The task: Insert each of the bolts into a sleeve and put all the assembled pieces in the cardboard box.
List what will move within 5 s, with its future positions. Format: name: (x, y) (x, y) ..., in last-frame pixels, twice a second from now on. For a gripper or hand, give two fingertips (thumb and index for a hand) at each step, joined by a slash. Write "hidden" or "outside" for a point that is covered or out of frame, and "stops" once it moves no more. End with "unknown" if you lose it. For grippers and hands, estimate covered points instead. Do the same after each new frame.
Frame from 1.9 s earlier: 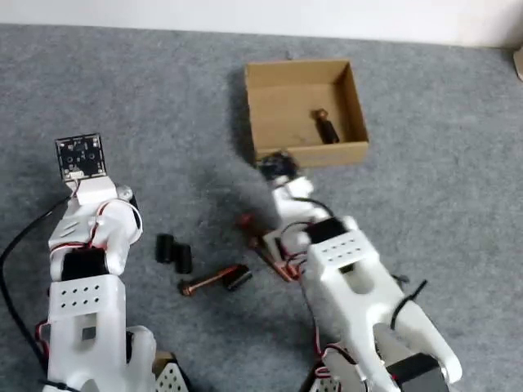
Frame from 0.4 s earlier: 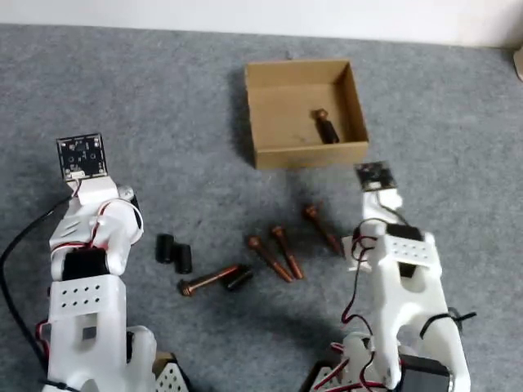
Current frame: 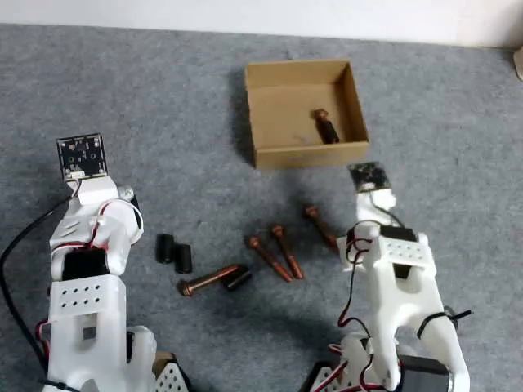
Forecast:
left gripper: (115, 208)/(128, 206) (115, 208)/(128, 206) (115, 208)/(128, 206) (117, 208)/(131, 206) (127, 208)/(140, 206) (162, 207)/(180, 206) (212, 213)/(235, 207) (262, 220)/(291, 207) (287, 225)/(321, 209) (291, 229)/(318, 214) (294, 233)/(319, 217)
right gripper: (350, 242)/(367, 238) (344, 243)/(361, 239) (349, 235)/(366, 232) (362, 231)/(379, 228) (366, 229)/(384, 227) (373, 240)/(391, 239) (383, 242)/(401, 242) (393, 244)/(411, 245) stops

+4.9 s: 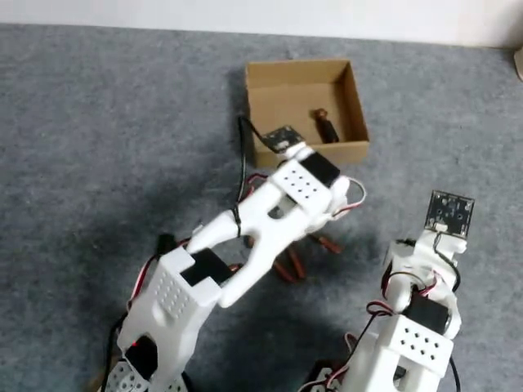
copper bolt: (316, 235) (316, 235) (314, 236) (307, 242) (299, 244) (287, 235) (268, 222) (263, 202) (259, 194) (255, 185) (256, 188)
black sleeve: hidden hidden hidden hidden hidden hidden hidden (365, 236) (327, 228) (289, 220) (281, 221)
left gripper: (294, 232)/(320, 216) (295, 235)/(315, 220) (296, 234)/(313, 222) (296, 232)/(309, 228) (295, 226)/(308, 228) (283, 217)/(296, 221) (262, 205)/(275, 210) (254, 188)/(269, 191) (247, 181)/(263, 182) (239, 175)/(258, 172) (240, 176)/(259, 173)
right gripper: (396, 243)/(414, 244) (396, 243)/(414, 244) (395, 243)/(413, 244) (395, 243)/(413, 245) (393, 244)/(411, 245) (393, 243)/(411, 244) (384, 239)/(402, 239) (354, 229)/(373, 227) (316, 220)/(334, 216) (278, 212)/(295, 206) (270, 213)/(287, 206)

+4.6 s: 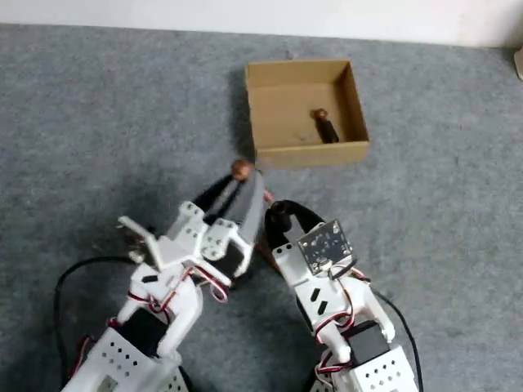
copper bolt: (254, 184) (257, 189) (260, 194) (262, 198) (263, 198) (269, 203) (277, 207) (287, 210) (297, 209) (295, 213) (290, 212)
black sleeve: (282, 218) (281, 222) (280, 225) (278, 228) (279, 228) (285, 227) (292, 224) (296, 225) (303, 223) (301, 224) (296, 224)
left gripper: (238, 173)/(257, 170) (241, 177)/(260, 174) (244, 181)/(264, 179) (246, 184)/(266, 182) (246, 185)/(267, 183) (251, 191)/(272, 189) (259, 197)/(280, 196) (277, 201)/(294, 202) (291, 192)/(310, 195) (287, 186)/(313, 197) (271, 179)/(302, 193)
right gripper: (270, 210)/(288, 203) (270, 214)/(287, 207) (269, 217)/(286, 211) (268, 220)/(285, 214) (268, 220)/(285, 213) (273, 218)/(291, 211) (280, 215)/(297, 208) (285, 217)/(303, 210) (293, 213)/(311, 206) (291, 216)/(310, 209) (286, 217)/(304, 210)

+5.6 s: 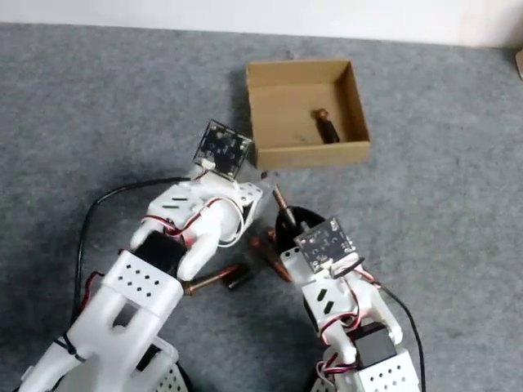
copper bolt: (281, 200) (281, 200) (283, 200) (290, 220) (290, 219) (304, 208) (330, 153) (341, 91) hidden hidden hidden
black sleeve: (290, 221) (290, 221) (290, 221) (292, 225) (292, 223) (304, 211) (324, 198) hidden hidden hidden hidden
cardboard box: (306, 114) (306, 114) (306, 114) (306, 114) (306, 114) (306, 114) (306, 114) (308, 113) (314, 112) (318, 112) (319, 112)
left gripper: (251, 165)/(276, 173) (263, 183)/(293, 196) (271, 186)/(298, 199) (280, 191)/(305, 205) (268, 180)/(292, 193) (228, 160)/(251, 167) (198, 145)/(219, 144) (195, 136)/(213, 133) (195, 140)/(213, 139) (190, 155)/(208, 155) (179, 186)/(196, 186)
right gripper: (279, 215)/(297, 208) (279, 215)/(297, 208) (279, 215)/(298, 208) (281, 217)/(301, 210) (280, 214)/(299, 207) (292, 200)/(311, 193) (319, 144)/(337, 138) (331, 87)/(351, 79) (330, 105)/(359, 89) (341, 122)/(387, 102) (368, 137)/(445, 117)
hand on the right: outside outside outside outside outside outside outside (423, 357)/(475, 336) (421, 366)/(470, 354) (420, 372)/(467, 365) outside

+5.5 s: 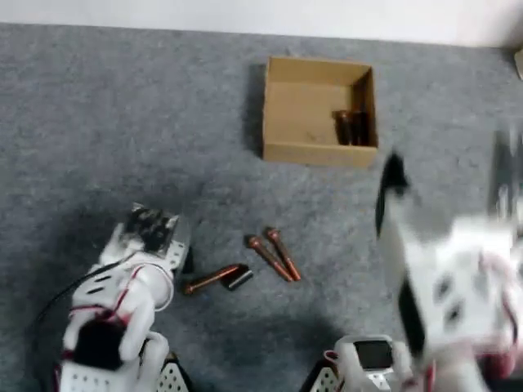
left gripper: (168, 217)/(185, 217) (179, 235)/(195, 238) (186, 249)/(201, 254) (176, 248)/(191, 252) (165, 247)/(182, 249) (172, 248)/(188, 251) (162, 251)/(178, 253) (135, 254)/(151, 254) (134, 244)/(151, 246) (168, 238)/(185, 244) (197, 234)/(221, 242)
right gripper: (395, 153)/(503, 133) (374, 202)/(468, 188) (356, 241)/(437, 232) (349, 240)/(420, 234) (342, 239)/(404, 236) (335, 238)/(394, 236) (335, 241)/(391, 239) (341, 245)/(392, 243) (342, 248)/(390, 245) stops

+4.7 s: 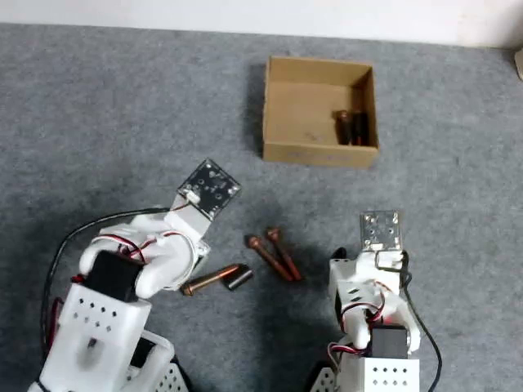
copper bolt: (284, 254) (284, 254) (284, 254) (284, 254) (284, 254) (283, 254) (276, 256) (261, 258) (192, 242) (124, 227) (88, 228)
copper bolt: (270, 259) (270, 259) (270, 259) (270, 259) (267, 263) (263, 269) (259, 269) (249, 276) (248, 276) (247, 276) hidden
left gripper: (186, 238)/(203, 247) (204, 231)/(233, 238) (222, 225)/(263, 228) (239, 236)/(283, 236) (253, 250)/(289, 247) (262, 251)/(286, 246) (267, 247)/(281, 245) (257, 243)/(270, 245) (185, 229)/(199, 228) (113, 215)/(128, 211) (75, 218)/(89, 211)
right gripper: (341, 248)/(389, 246) (340, 248)/(388, 246) (339, 248)/(388, 246) (338, 248)/(387, 246) (338, 248)/(387, 246) (338, 248)/(387, 246) (338, 248)/(387, 246) (338, 248)/(387, 246) (330, 246)/(378, 240) (322, 245)/(368, 235) (245, 270)/(271, 242)

